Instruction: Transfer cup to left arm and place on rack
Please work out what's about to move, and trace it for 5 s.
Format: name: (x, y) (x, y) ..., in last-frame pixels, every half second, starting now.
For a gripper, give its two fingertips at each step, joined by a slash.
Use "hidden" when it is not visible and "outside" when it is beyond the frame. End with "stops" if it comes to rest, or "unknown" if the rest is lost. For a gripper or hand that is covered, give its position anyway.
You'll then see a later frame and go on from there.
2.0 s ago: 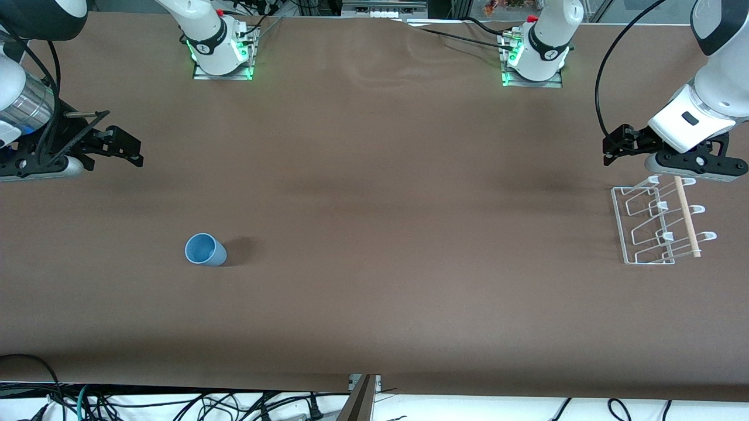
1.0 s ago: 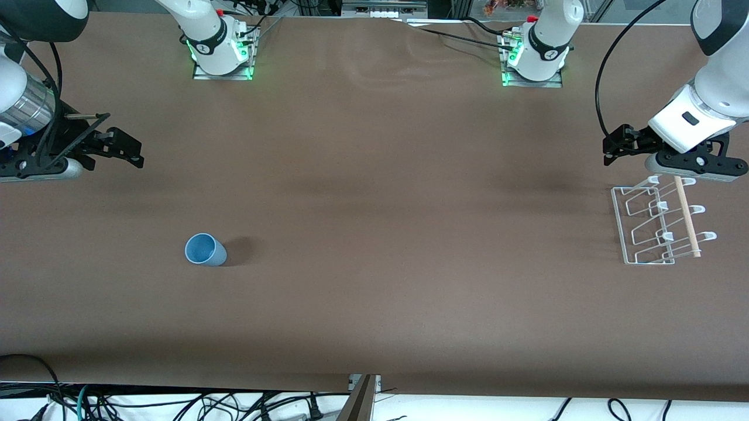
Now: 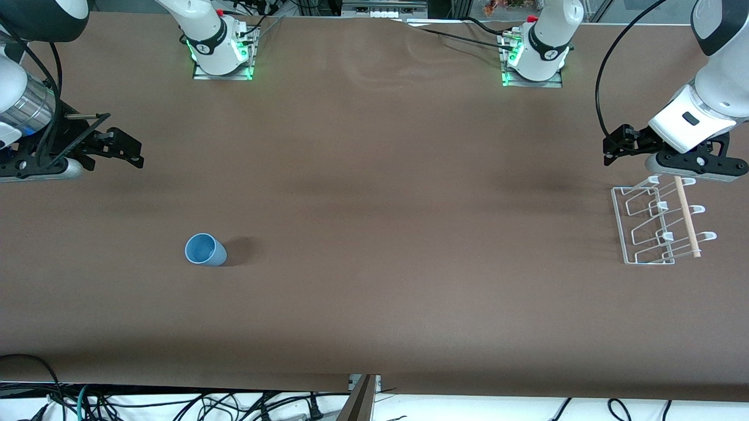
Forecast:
blue plastic cup: (206, 250) (206, 250) (206, 250) (206, 250) (206, 250) (206, 250) (207, 250) (229, 254) (300, 258) (380, 228) (436, 186)
robot's right gripper: (95, 167)/(140, 165) (95, 167)/(140, 165) (105, 173)/(148, 171) (144, 229)/(182, 227) (160, 244)/(194, 238) (168, 252)/(201, 247) (184, 258)/(202, 255) (219, 256)/(220, 256) (294, 256)/(295, 256) (372, 223)/(373, 224) (435, 176)/(436, 177)

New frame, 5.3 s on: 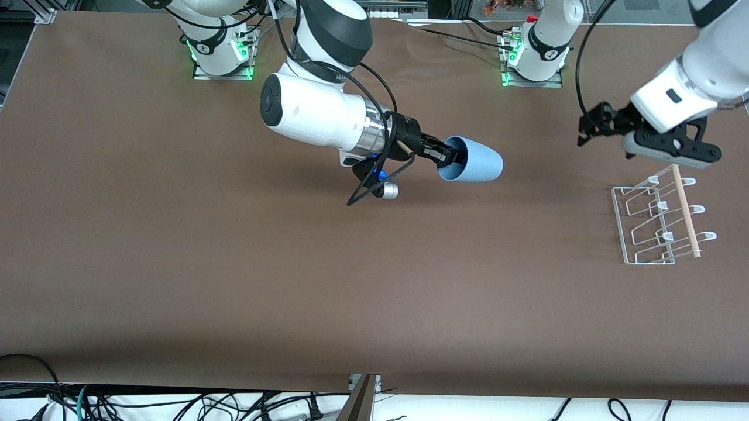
blue plastic cup: (470, 160) (470, 163) (470, 165) (468, 170) (466, 176) (463, 181) (461, 184) (479, 183) (530, 176) (564, 171) hidden
robot's left gripper: (581, 142)/(625, 153) (562, 115)/(600, 141) (542, 121)/(564, 158) (510, 159)/(522, 201) (483, 158)/(490, 201) (459, 172)/(463, 206) (459, 173)/(463, 206) (474, 170)/(478, 204) (538, 160)/(543, 192) (598, 138)/(609, 167) (641, 134)/(658, 159)
robot's right gripper: (461, 157)/(462, 158) (461, 160)/(463, 161) (461, 160)/(463, 161) (458, 166)/(460, 167) (458, 171)/(459, 172) (455, 178)/(456, 179) (455, 179)/(456, 179) (449, 175)/(462, 186) (385, 188)/(404, 213) (264, 174)/(287, 198) (137, 169)/(168, 187)

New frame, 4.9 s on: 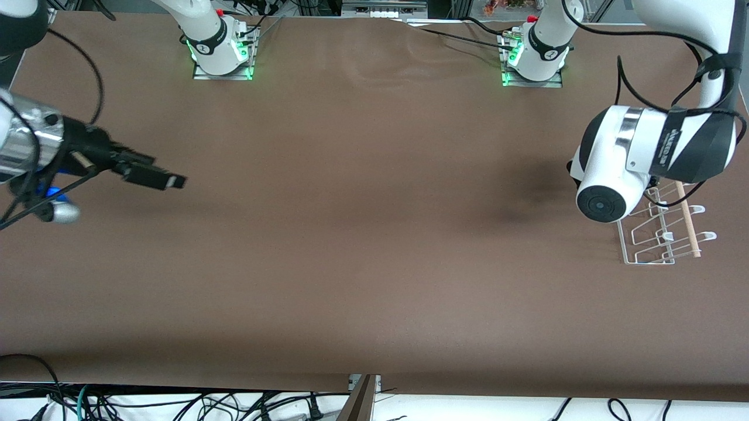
blue plastic cup: hidden (675, 160) (672, 167) (676, 177) (682, 183) (685, 187) (682, 189) (666, 199) (646, 210) stops
robot's left gripper: (633, 133)/(649, 158) (661, 141)/(682, 165) (674, 155)/(691, 180) (680, 167)/(695, 192) (688, 173)/(703, 197) (690, 177)/(703, 201) (689, 180)/(702, 203) (684, 180)/(697, 205) (681, 178)/(696, 208) (679, 168)/(706, 194) (614, 147)/(651, 164)
robot's right gripper: (157, 164)/(185, 182) (124, 180)/(159, 195) (135, 168)/(174, 174) (101, 161)/(143, 161) (97, 162)/(141, 161) stops

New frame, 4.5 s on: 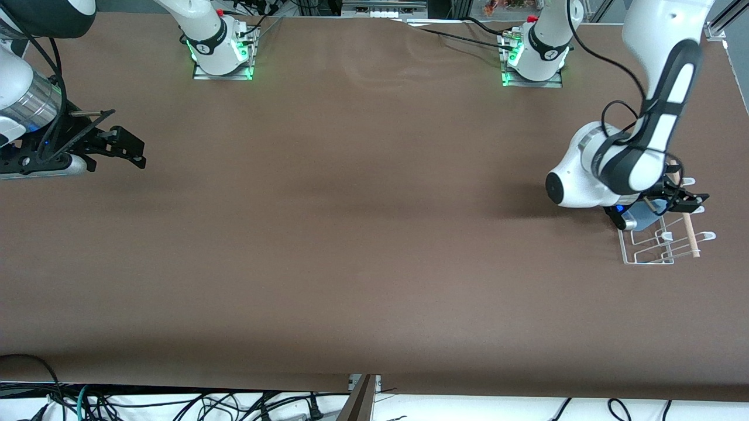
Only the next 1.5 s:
robot's left gripper: (679, 169)/(705, 195) (616, 147)/(653, 165) (566, 157)/(605, 169) (590, 167)/(634, 176)

